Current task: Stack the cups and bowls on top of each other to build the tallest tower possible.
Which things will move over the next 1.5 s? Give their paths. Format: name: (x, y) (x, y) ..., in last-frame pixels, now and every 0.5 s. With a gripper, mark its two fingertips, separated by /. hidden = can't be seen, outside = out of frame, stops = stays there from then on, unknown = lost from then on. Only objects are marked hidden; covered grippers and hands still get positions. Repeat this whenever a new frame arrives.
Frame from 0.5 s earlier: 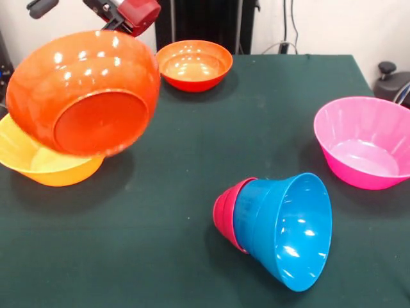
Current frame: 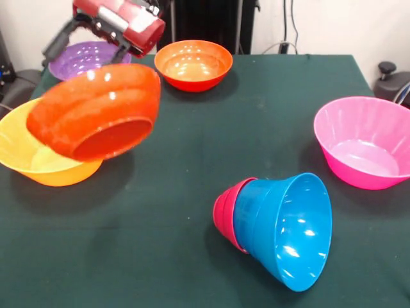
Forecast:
orange bowl: (94, 112) (152, 218) (136, 224) (136, 224)
blue bowl: (293, 231) (297, 232) (292, 237) (272, 244)
blue cup: (252, 217) (254, 216) (263, 209) (249, 211)
pink cup: (234, 214) (241, 212) (259, 203) (245, 204)
gripper: (95, 83)/(62, 63) (125, 133)/(97, 123) (162, 125)/(137, 115) (207, 55)/(175, 41)

